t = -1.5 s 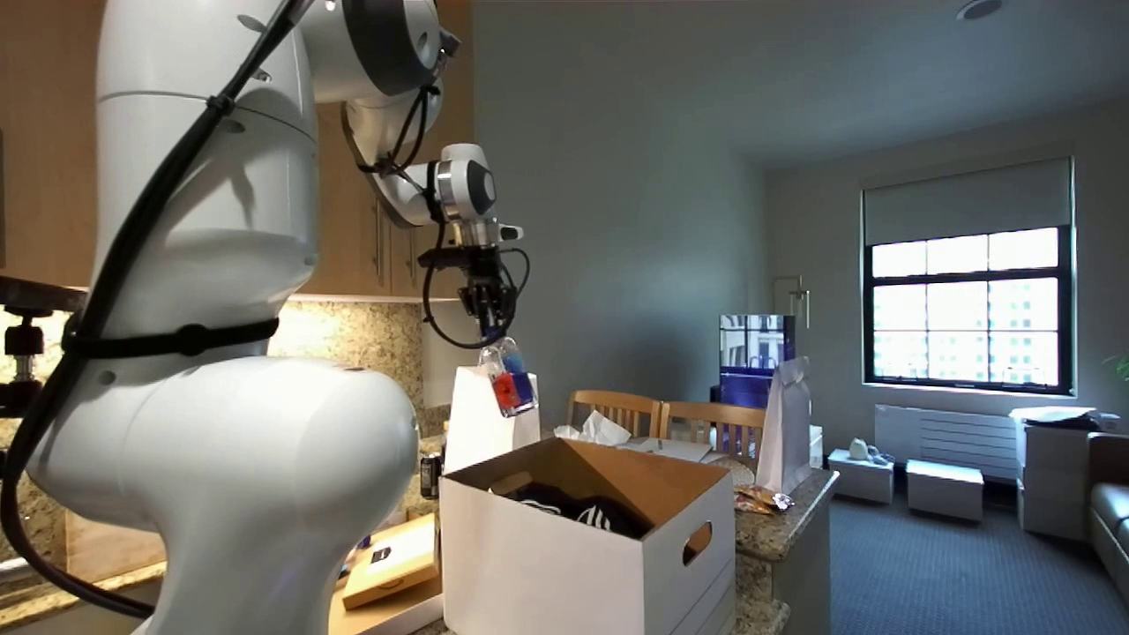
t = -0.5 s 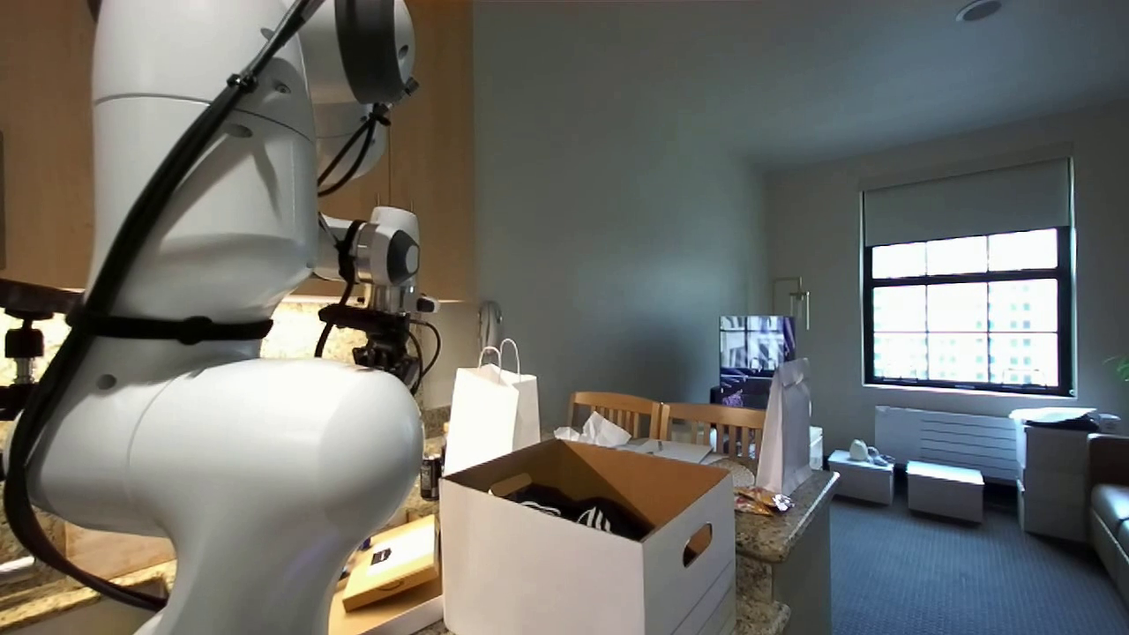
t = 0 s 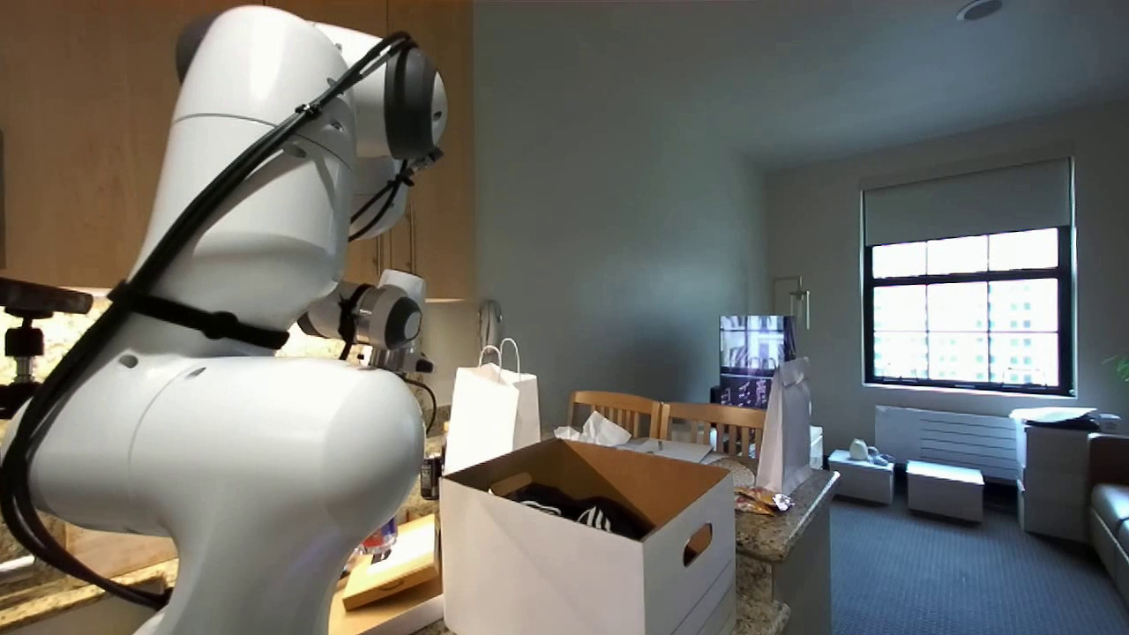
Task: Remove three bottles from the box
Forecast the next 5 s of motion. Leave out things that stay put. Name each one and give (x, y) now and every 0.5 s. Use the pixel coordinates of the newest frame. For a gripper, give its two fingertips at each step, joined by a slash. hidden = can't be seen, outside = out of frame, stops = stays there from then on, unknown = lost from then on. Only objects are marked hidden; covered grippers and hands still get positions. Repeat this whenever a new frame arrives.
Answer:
clear pouch of colored bottles: (372, 529) (359, 541) (346, 553) (336, 563) stops
gripper: (377, 462)/(361, 456) (353, 483)/(337, 477) (332, 502)/(316, 495) (329, 508)/(313, 501) (361, 499)/(332, 484) (407, 444)/(376, 428) (496, 389)/(465, 381) (577, 392)/(544, 397) (593, 412)/(560, 427) (592, 422)/(559, 437) (577, 459)/(543, 470)

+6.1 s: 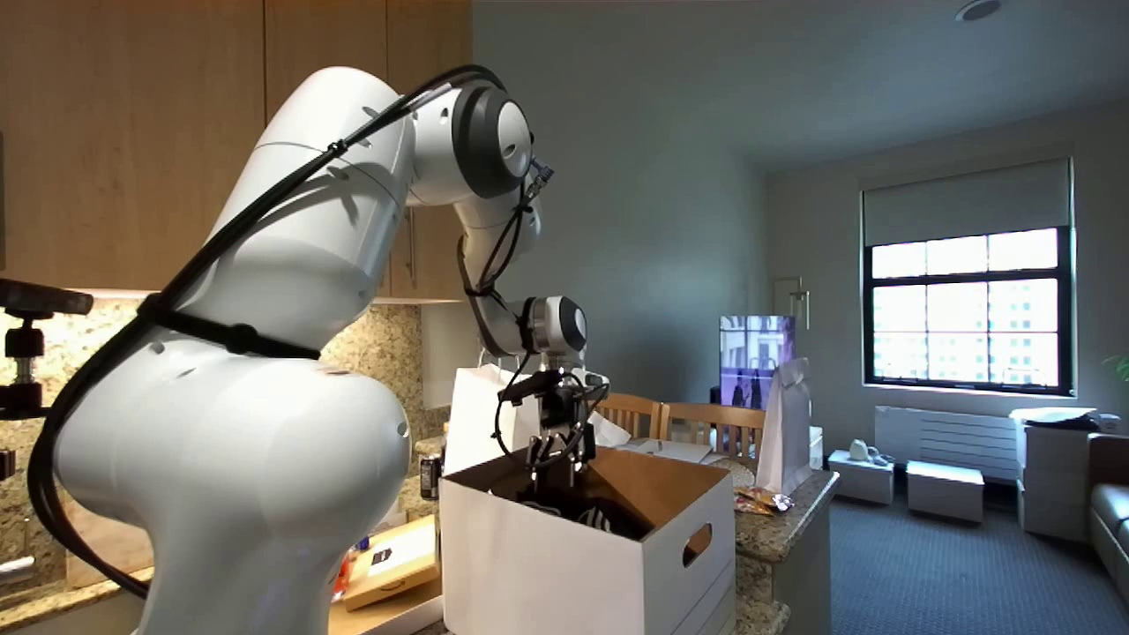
gripper: (576, 490)/(543, 496) (577, 489)/(544, 495) (591, 483)/(561, 488) (597, 470)/(568, 473) (606, 442)/(578, 449) (599, 422)/(571, 434) (587, 443)/(560, 453) (588, 471)/(565, 462) (568, 487)/(558, 466) (553, 485)/(561, 466) (556, 492)/(581, 476)

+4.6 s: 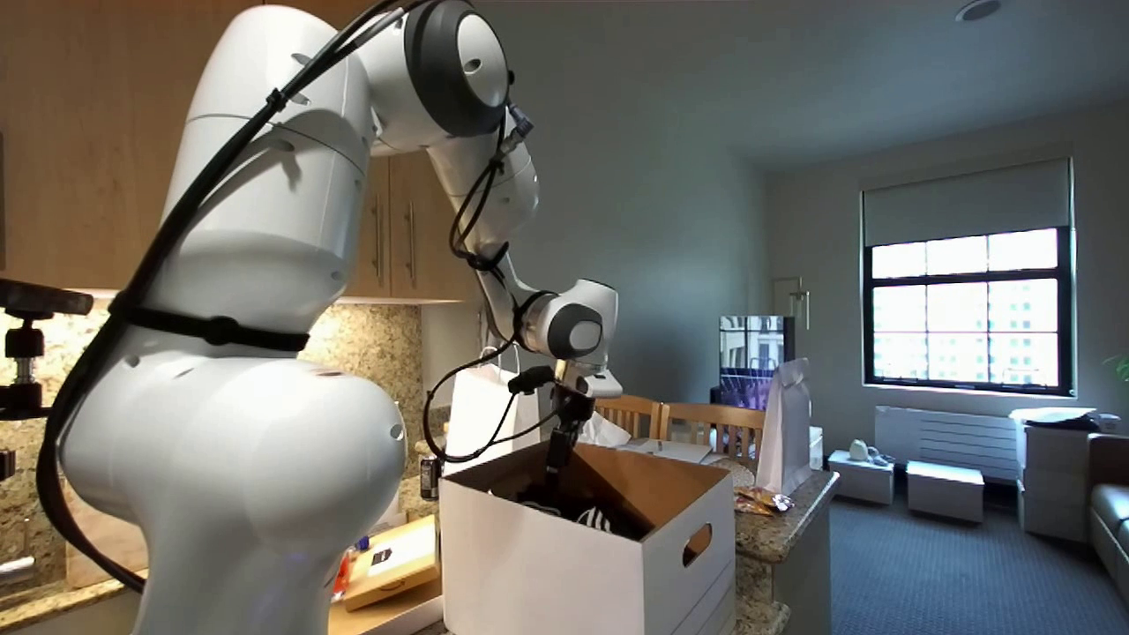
gripper: (551, 485)/(563, 467) (559, 498)/(588, 482) (558, 535)/(593, 521) (557, 539)/(592, 525) (563, 549)/(596, 530) (563, 554)/(596, 535) (566, 559)/(599, 540) (564, 563)/(597, 544) (552, 574)/(586, 553) (537, 579)/(572, 558) (527, 586)/(562, 564)

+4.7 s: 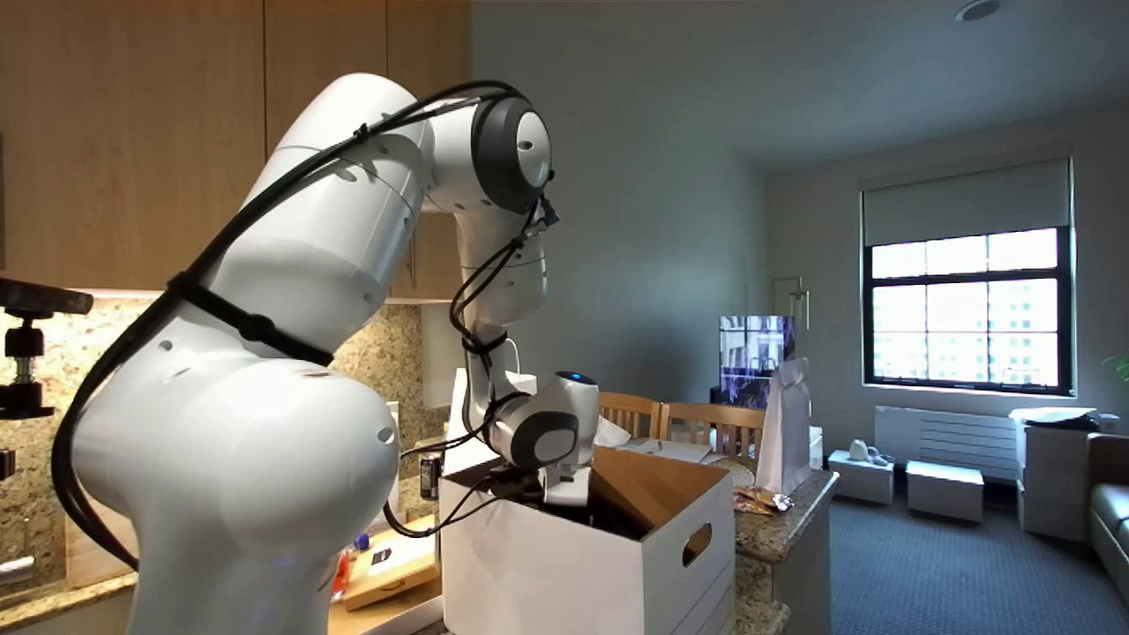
gripper: (533, 582)/(568, 560) (521, 590)/(557, 569) (528, 590)/(564, 567) (539, 590)/(573, 569) (523, 554)/(556, 540) (493, 525)/(532, 525) (493, 525)/(535, 534) (500, 543)/(544, 555) (495, 543)/(540, 555) (488, 543)/(532, 554) (470, 542)/(515, 548)

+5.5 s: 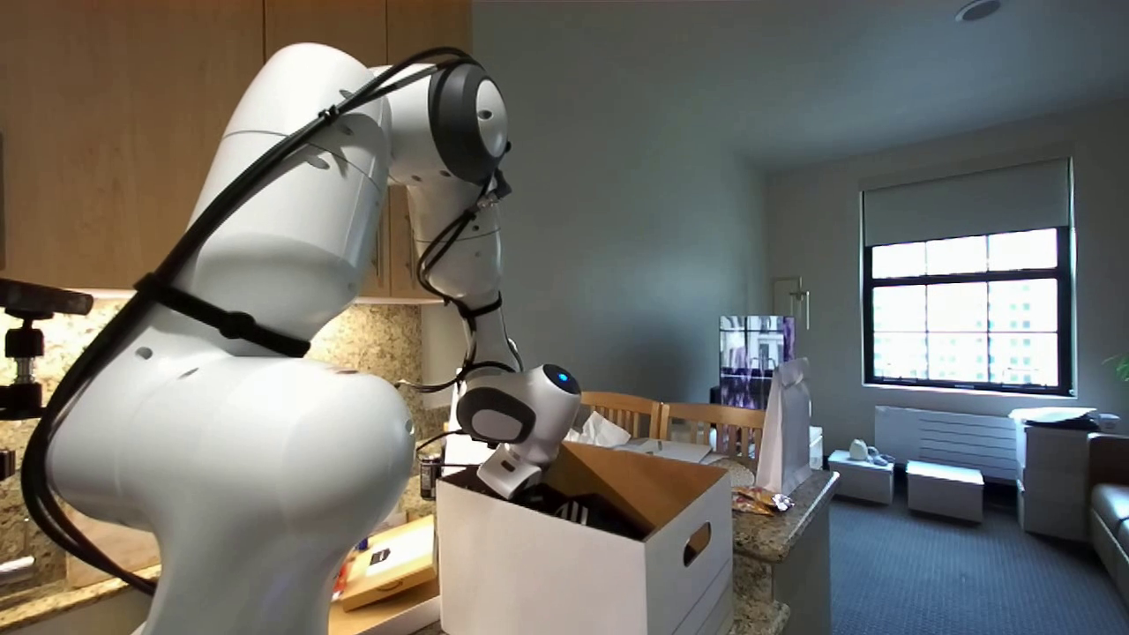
gripper: (462, 538)/(508, 542) (465, 534)/(510, 531) (465, 517)/(507, 513) (487, 506)/(525, 498) (504, 509)/(535, 504) (518, 504)/(539, 504) (525, 526)/(544, 522) (557, 516)/(566, 517) (598, 436)/(584, 459) (618, 443)/(589, 457) (604, 448)/(568, 459)

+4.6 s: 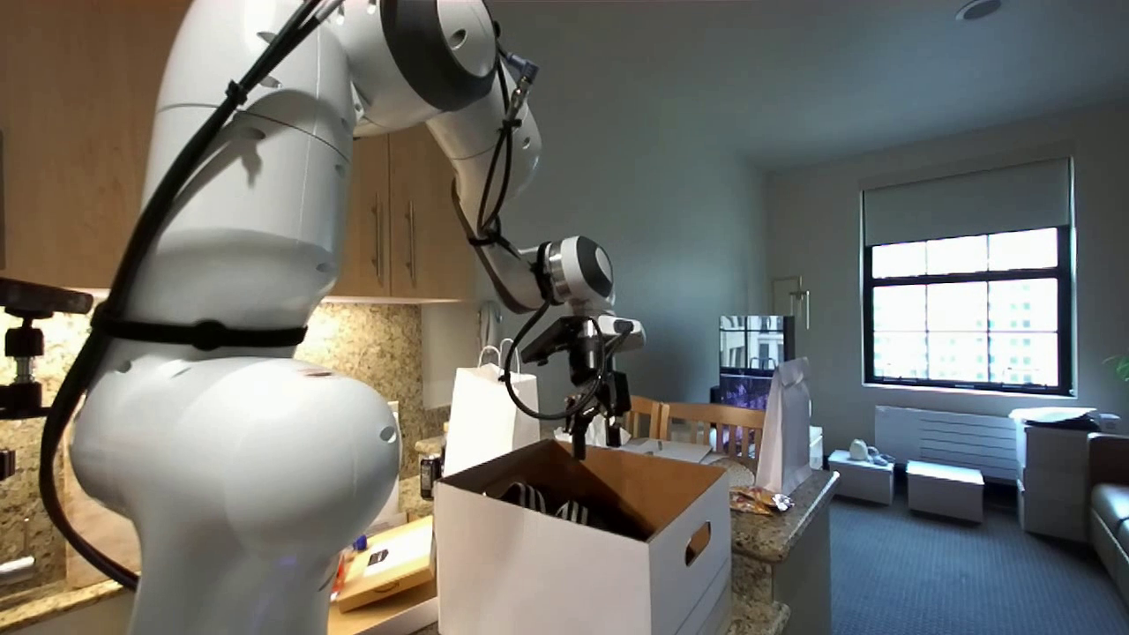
gripper: (614, 446)/(583, 459) (605, 449)/(568, 459) (626, 452)/(581, 465) (647, 449)/(598, 460) (635, 479)/(583, 491) (619, 499)/(568, 511) (611, 501)/(561, 512) (584, 501)/(534, 510) (572, 503)/(522, 514) (571, 514)/(520, 527) (569, 526)/(517, 539)

